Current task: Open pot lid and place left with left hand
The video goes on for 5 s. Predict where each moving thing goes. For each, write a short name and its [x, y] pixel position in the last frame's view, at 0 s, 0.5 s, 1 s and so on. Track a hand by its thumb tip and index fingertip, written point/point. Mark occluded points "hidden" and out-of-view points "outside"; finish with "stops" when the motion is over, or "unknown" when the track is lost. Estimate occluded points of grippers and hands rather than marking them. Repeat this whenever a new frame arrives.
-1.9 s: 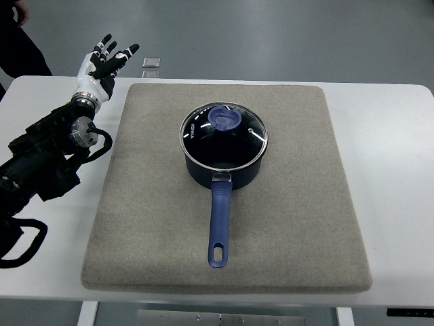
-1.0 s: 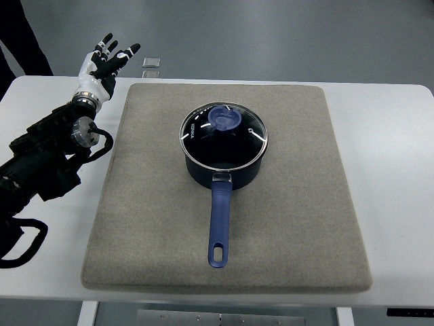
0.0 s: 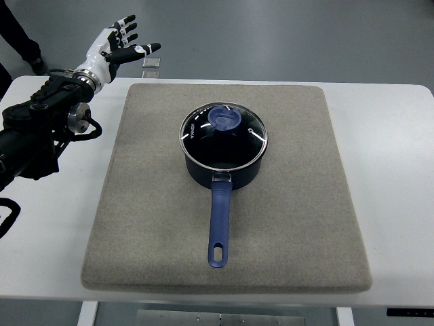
white and black robot hand: [159, 46]/[134, 16] [184, 60]/[190, 6] [165, 100]/[206, 56] [162, 114]/[217, 86] [173, 105]/[230, 78] [205, 108]/[261, 82] [218, 91]/[281, 56] [206, 111]/[267, 84] [183, 127]/[240, 113] [182, 135]/[238, 123] [188, 131]/[245, 121]

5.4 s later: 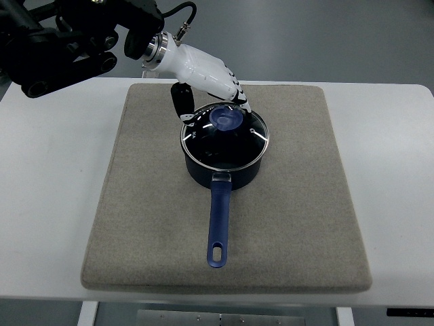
white and black robot hand: [192, 128]/[250, 118] [195, 126]/[256, 119] [201, 132]/[261, 124] [201, 131]/[262, 123] [202, 130]/[264, 121] [207, 125]/[267, 115] [202, 131]/[266, 124] [201, 134]/[261, 129] [203, 132]/[261, 127] [205, 130]/[263, 125] [204, 126]/[256, 123]

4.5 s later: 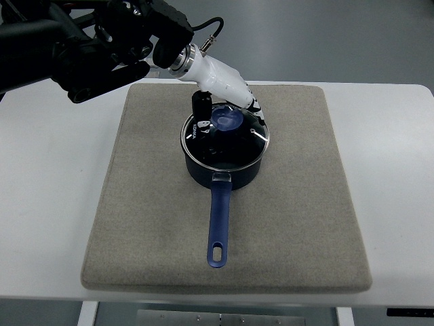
glass pot lid with blue knob: [225, 137] [225, 137] [224, 137] [222, 136] [221, 133] [213, 106] [169, 95] [118, 89] [115, 117] [127, 133] [136, 137]
white and black robot hand: [205, 130]/[263, 125] [204, 126]/[256, 123] [204, 125]/[248, 124] [204, 127]/[241, 127] [206, 124]/[241, 122] [204, 101]/[231, 97] [161, 91]/[184, 84] [110, 86]/[133, 77] [108, 115]/[129, 106] [121, 130]/[142, 124] [130, 135]/[151, 129]

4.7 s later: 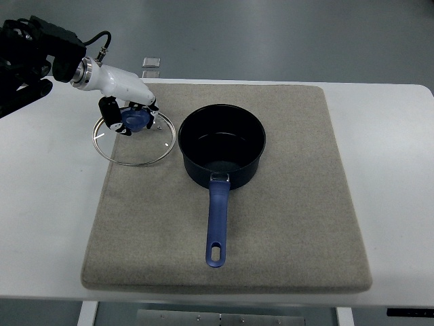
glass pot lid with blue knob: [134, 137] [137, 138] [140, 139] [143, 141] [146, 142] stops
white and black robot hand: [128, 134]/[149, 128] [131, 136]/[151, 129] [134, 138]/[154, 130] [136, 140]/[156, 132] [132, 147]/[169, 130] [145, 95]/[183, 59] [165, 17]/[177, 0] [176, 0]/[153, 0] outside outside [129, 0]/[95, 0]

